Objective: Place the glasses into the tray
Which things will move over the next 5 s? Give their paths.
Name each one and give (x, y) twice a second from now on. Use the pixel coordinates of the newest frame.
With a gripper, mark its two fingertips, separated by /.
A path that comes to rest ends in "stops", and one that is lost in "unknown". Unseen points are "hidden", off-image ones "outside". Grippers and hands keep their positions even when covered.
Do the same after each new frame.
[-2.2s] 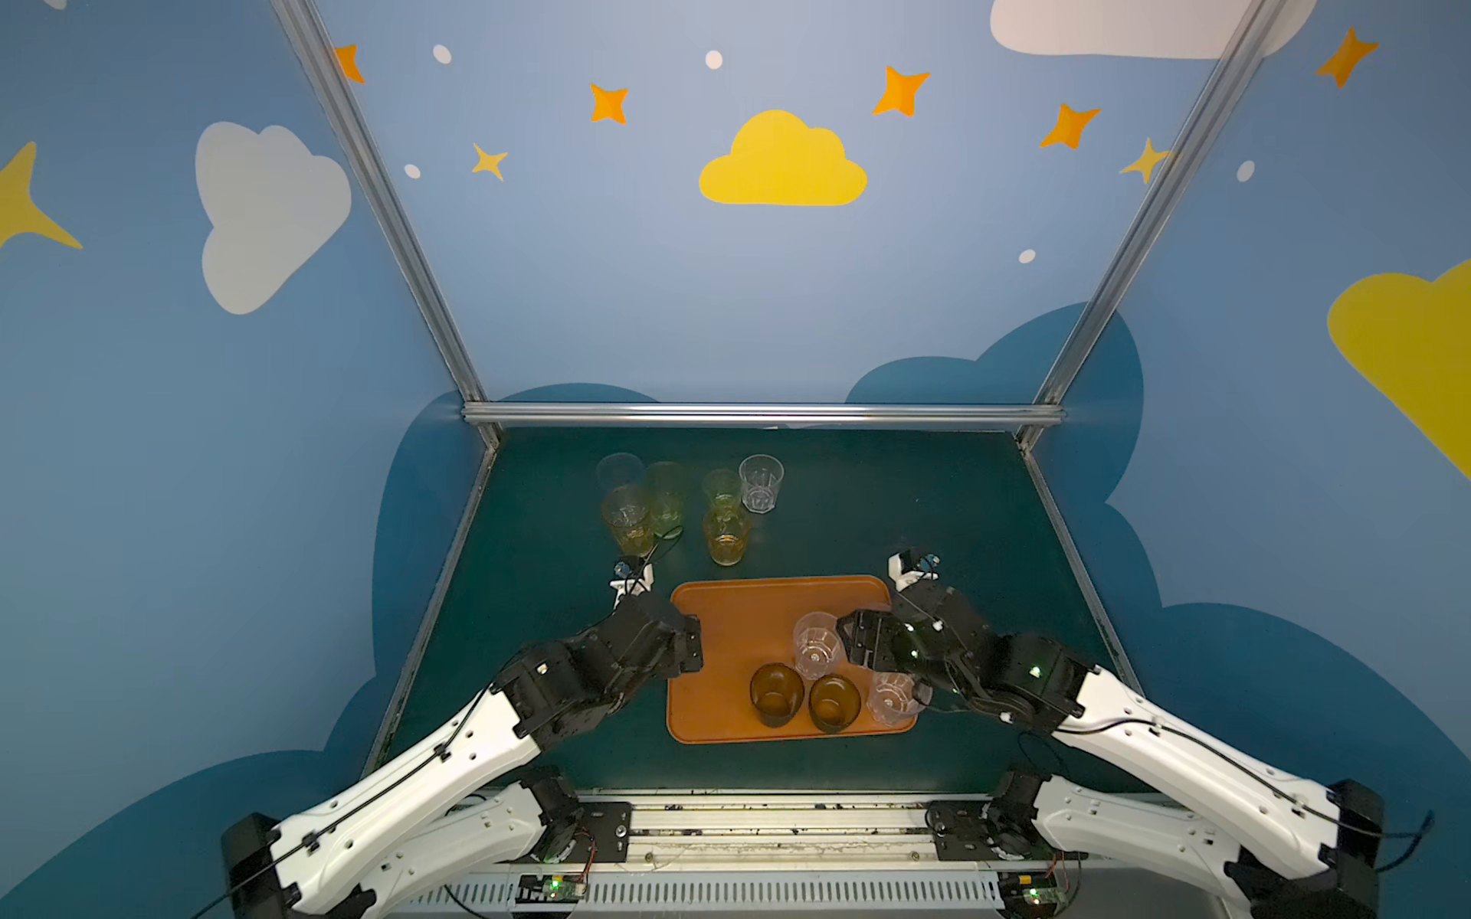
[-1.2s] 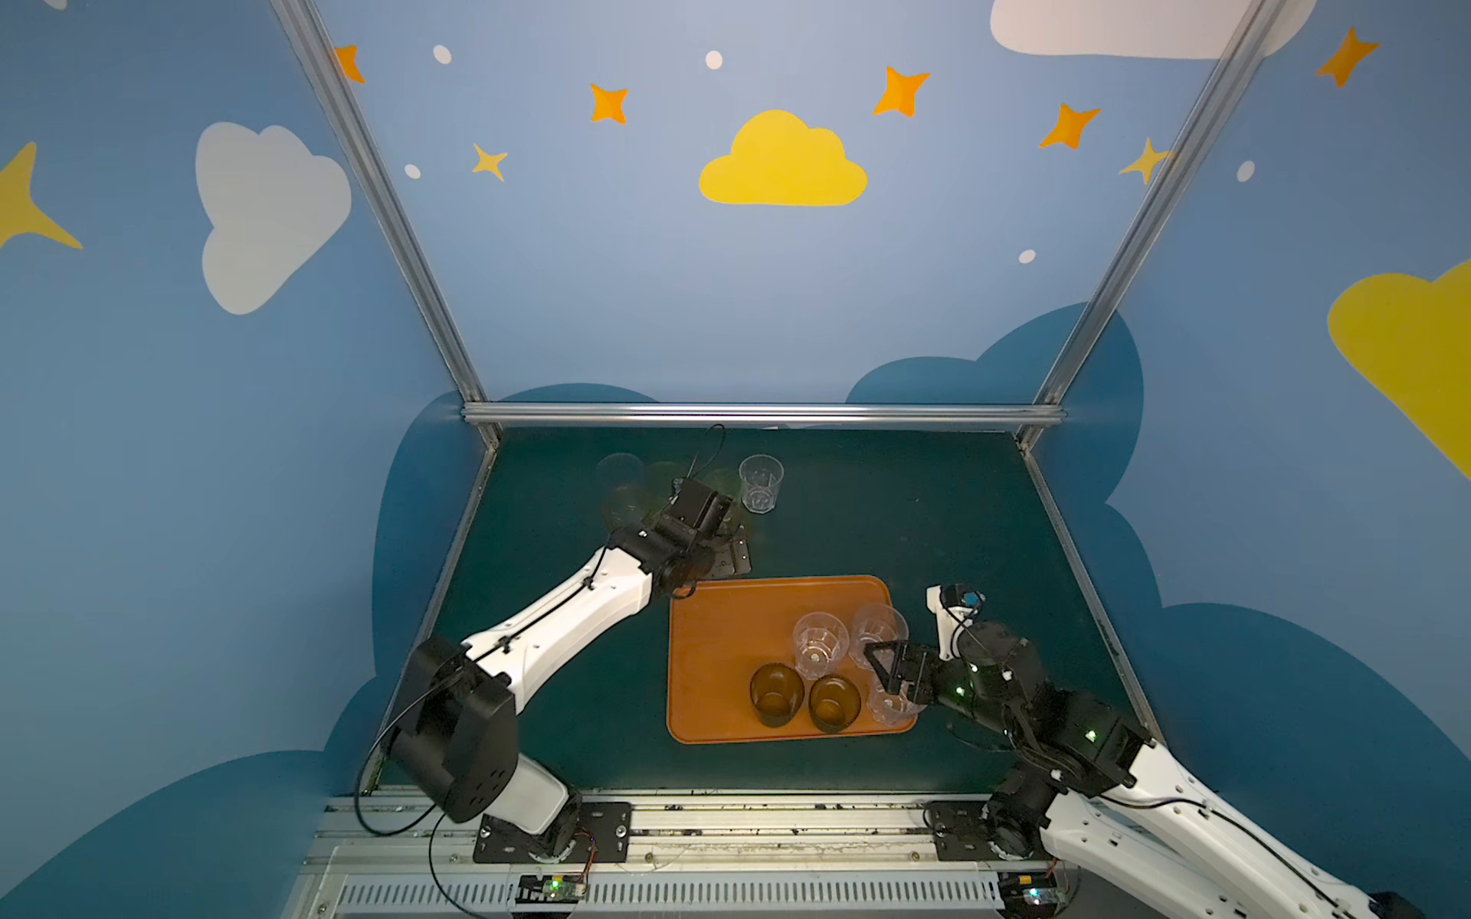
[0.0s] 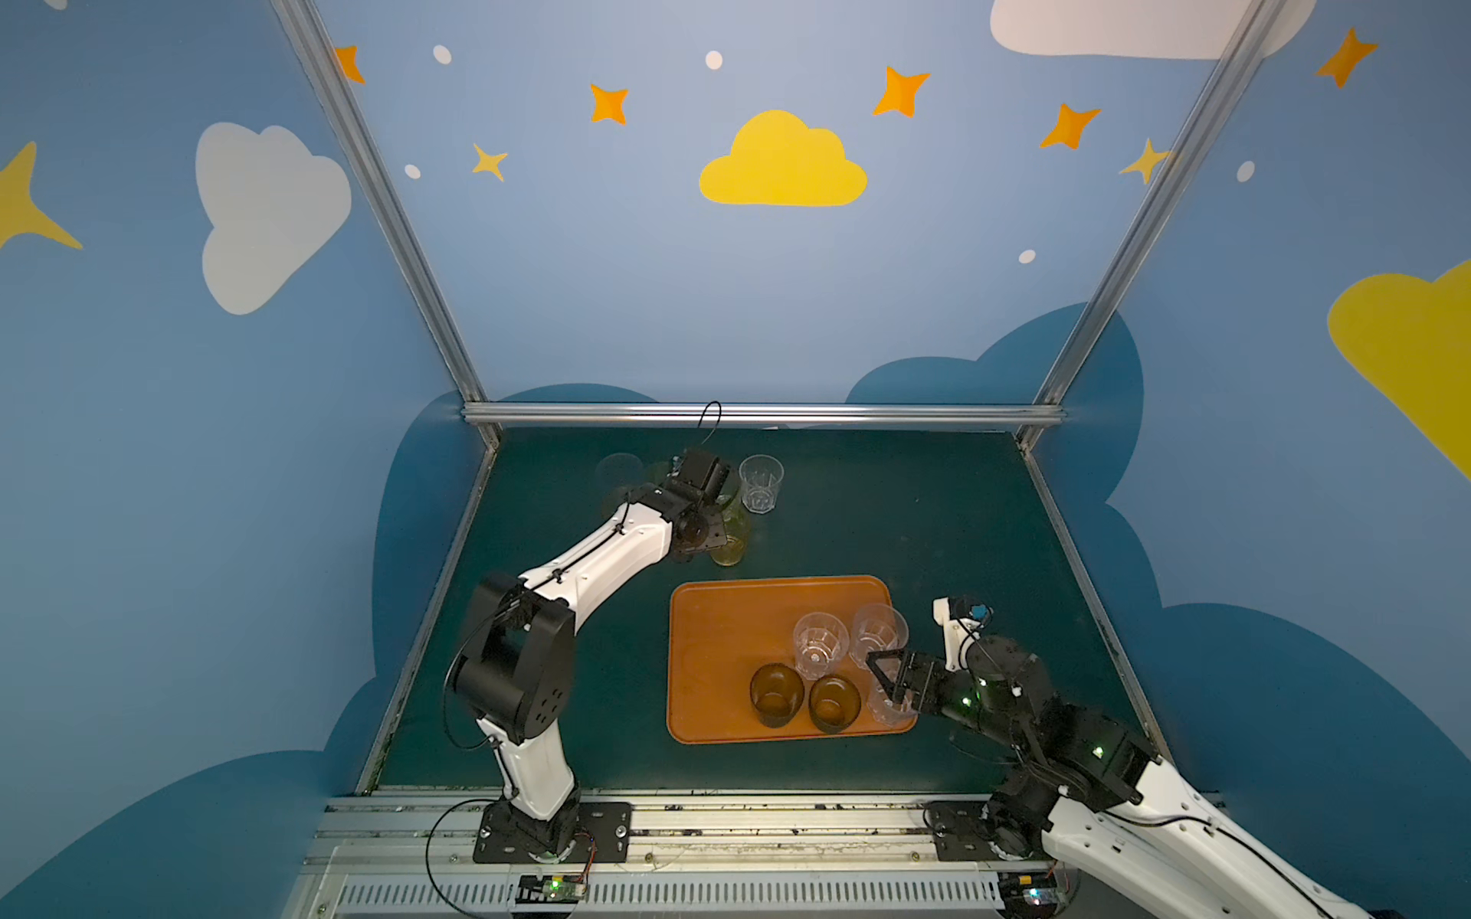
short amber glass: (726, 538) (726, 538) (726, 538) (726, 538) (726, 538) (726, 538) (726, 539) (723, 546) (719, 550) (719, 562) (728, 584)
robot's left gripper: (691, 534)/(711, 532) (694, 531)/(712, 529) (700, 527)/(713, 525) (702, 529)/(710, 528) (702, 530)/(709, 530) (704, 528)/(708, 528) (706, 529)/(707, 529) (704, 536)/(704, 536) (694, 531)/(694, 531) (691, 556)/(691, 556) (703, 582)/(703, 582)
robot's right gripper: (870, 656)/(907, 664) (870, 657)/(907, 666) (869, 655)/(906, 664) (869, 654)/(906, 663) (868, 653)/(905, 664) (866, 652)/(904, 662) (868, 651)/(904, 662) (866, 654)/(903, 663) (872, 635)/(913, 648) (878, 632)/(916, 648) (876, 622)/(913, 641)

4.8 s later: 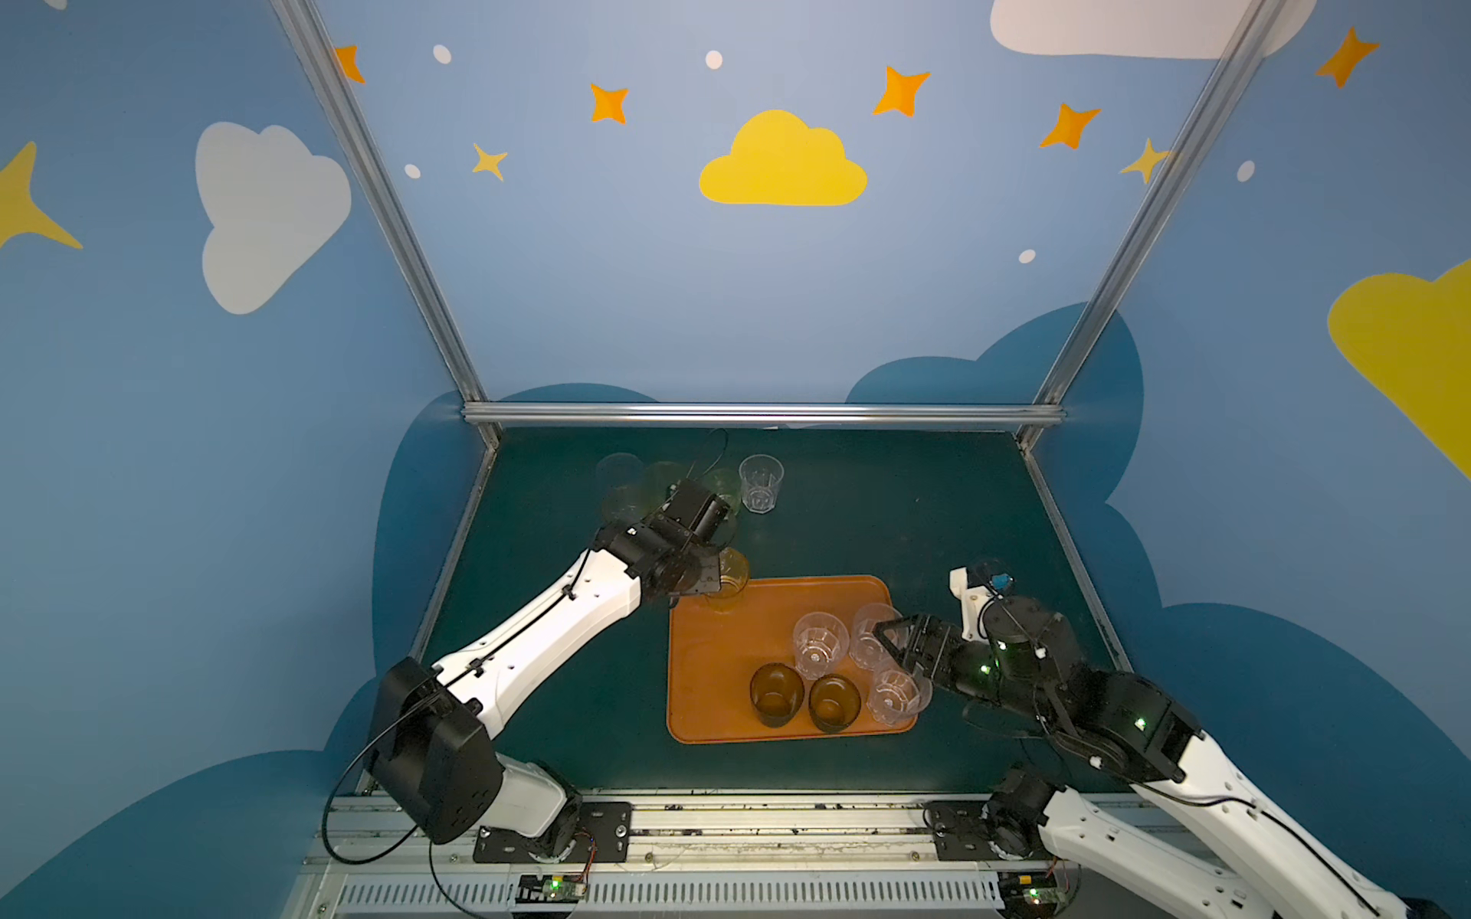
short amber glass: (722, 577) (738, 595) (747, 611) (752, 618) (761, 630) stops
robot's left gripper: (697, 573)/(697, 573) (712, 588)/(712, 588) (722, 601)/(722, 601) (727, 609)/(728, 609) (739, 622)/(740, 622) (742, 628)/(743, 628) (742, 633)/(742, 633) (737, 633)/(750, 634) (721, 621)/(747, 624) (693, 575)/(754, 578) (691, 556)/(749, 553)

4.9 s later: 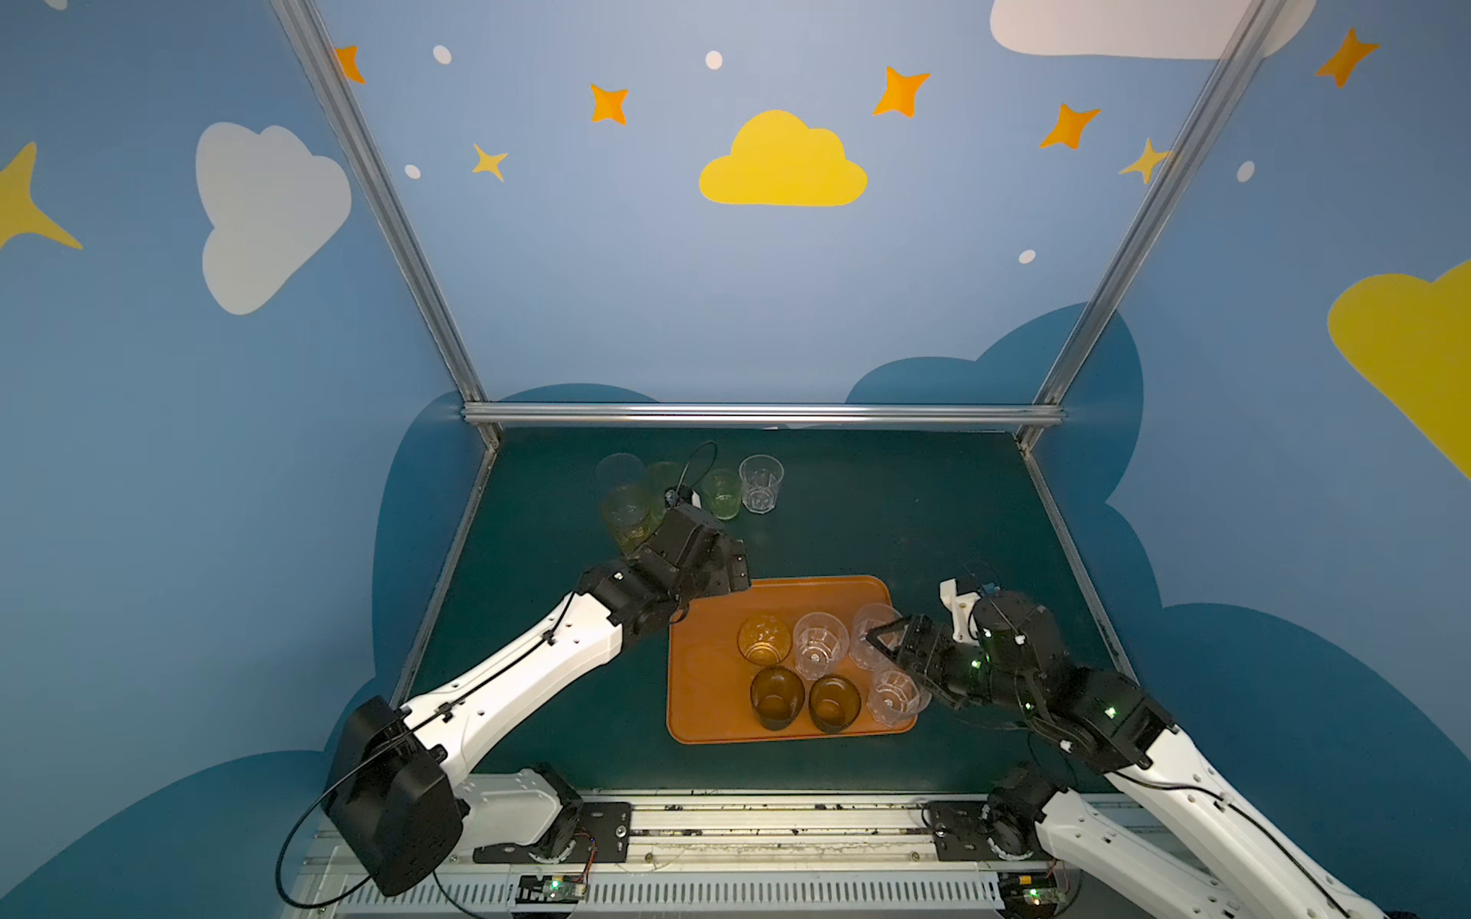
robot's left gripper: (688, 559)/(747, 558) (717, 529)/(770, 528) (751, 494)/(783, 503) (763, 465)/(788, 476) (770, 473)/(791, 482) (776, 480)/(788, 485) (780, 478)/(785, 480) (783, 477)/(783, 477) stops
robot's right gripper: (870, 635)/(902, 661) (881, 650)/(913, 675) (886, 655)/(919, 681) (880, 664)/(916, 691) (889, 659)/(924, 686) (896, 658)/(930, 689) stops

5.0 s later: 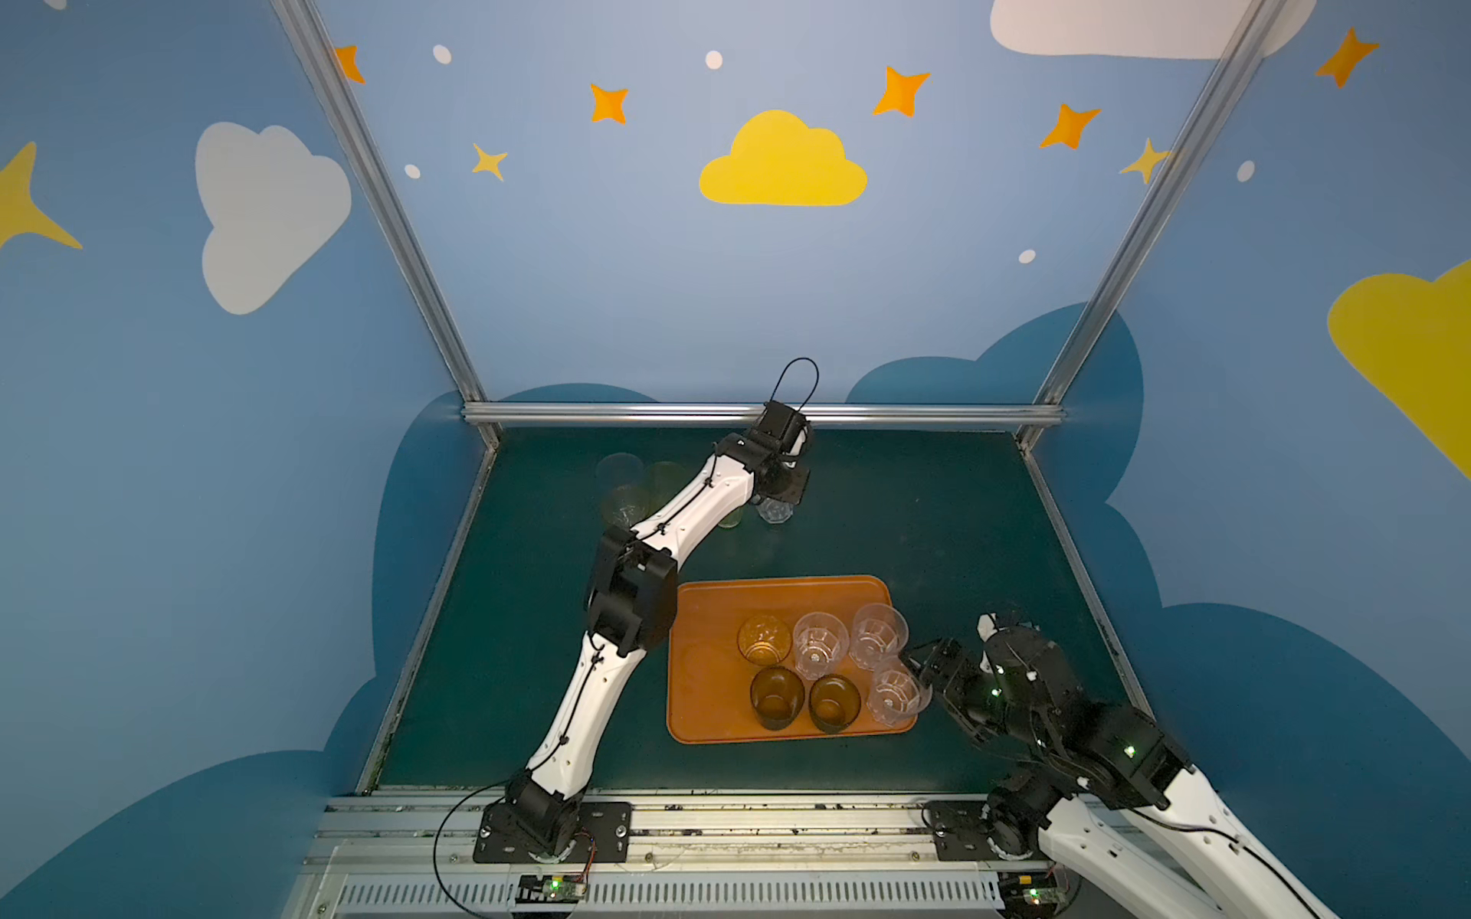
clear faceted glass: (777, 494) (777, 491) hidden hidden hidden hidden (686, 637) (693, 675) (698, 702) (705, 706) (710, 704)
robot's left gripper: (791, 482)/(791, 482) (788, 468)/(788, 469) (785, 493)/(785, 493) (759, 514)/(759, 514) (723, 544)/(723, 544) (701, 581)/(701, 582) (700, 622)/(701, 622) (706, 660)/(706, 660) (712, 691)/(712, 691) (725, 698)/(725, 698) (725, 693)/(728, 694)
robot's right gripper: (903, 653)/(936, 687) (898, 651)/(931, 685) (889, 650)/(920, 684) (886, 646)/(917, 678) (884, 637)/(917, 665) (882, 632)/(916, 658) stops

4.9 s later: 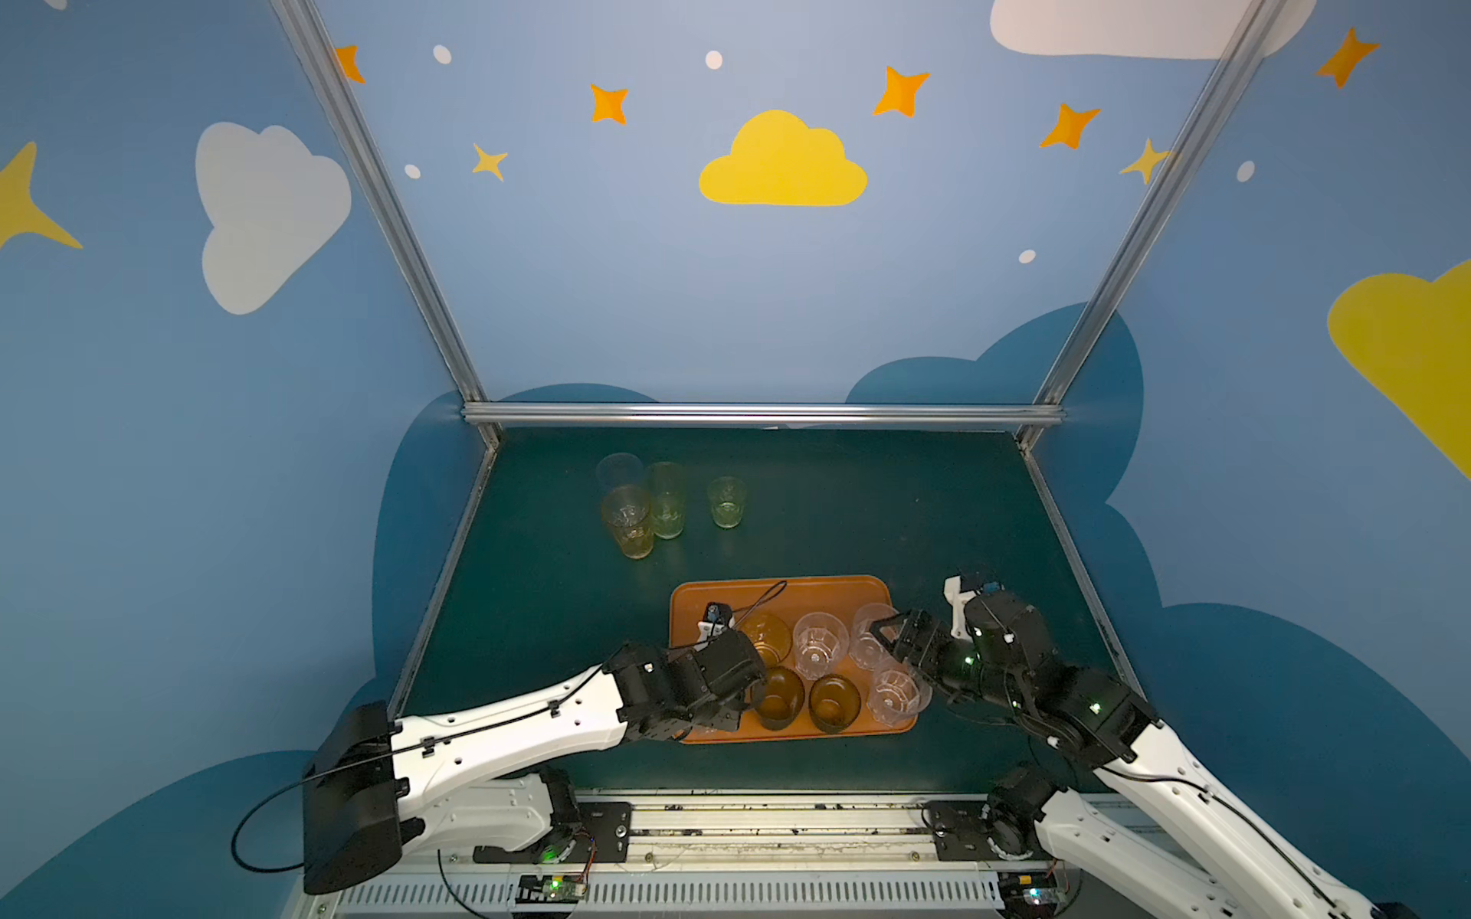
robot's left gripper: (726, 694)/(727, 694) (722, 687)/(736, 692) (707, 665)/(746, 677) (692, 627)/(754, 642) (695, 587)/(756, 597) (715, 541)/(774, 548) (739, 507)/(790, 513) (744, 490)/(774, 493) (736, 486)/(762, 490) (738, 499)/(754, 502) (737, 500)/(751, 502)
robot's right gripper: (874, 626)/(908, 652) (874, 625)/(909, 652) (872, 622)/(907, 649) (865, 617)/(899, 643) (862, 600)/(897, 624) (873, 597)/(909, 618) (891, 605)/(928, 625) (893, 616)/(932, 637) (897, 626)/(935, 652) (901, 636)/(938, 665) (898, 640)/(937, 671)

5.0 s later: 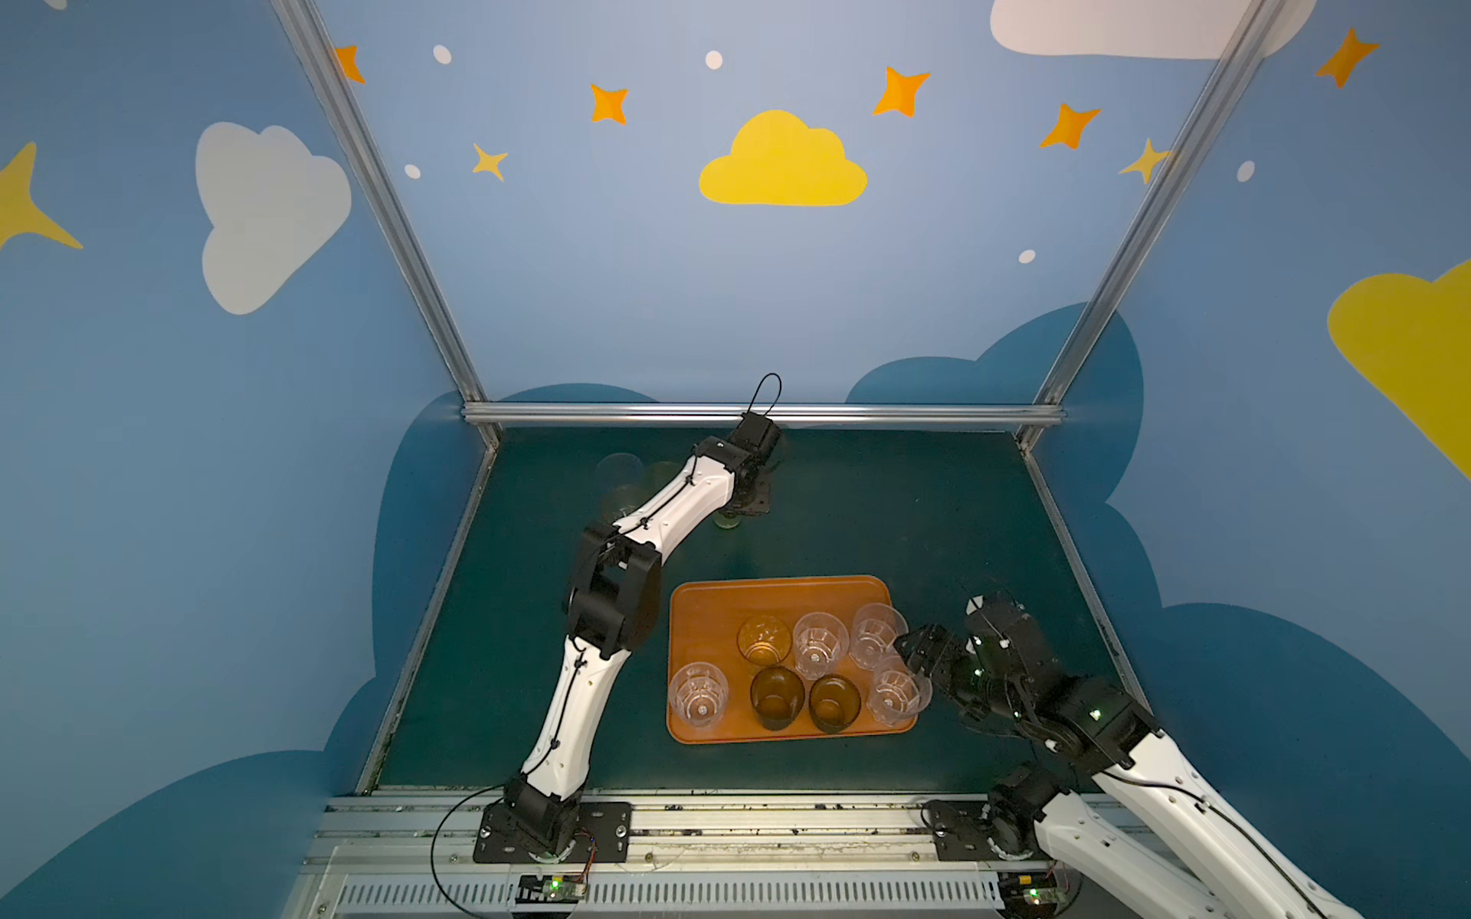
short green glass: (726, 503) (723, 507) (720, 510) (721, 510) (724, 512) (730, 522) (729, 520) (724, 515) hidden hidden (685, 609)
robot's left gripper: (737, 500)/(751, 502) (737, 498)/(748, 499) (741, 499)/(744, 499) (743, 500)/(743, 500) (745, 504)/(745, 504) (751, 517)/(751, 517) (748, 512)/(749, 512) (745, 505)/(745, 505) (718, 527)/(718, 527) (697, 557)/(697, 557) (694, 586)/(694, 586)

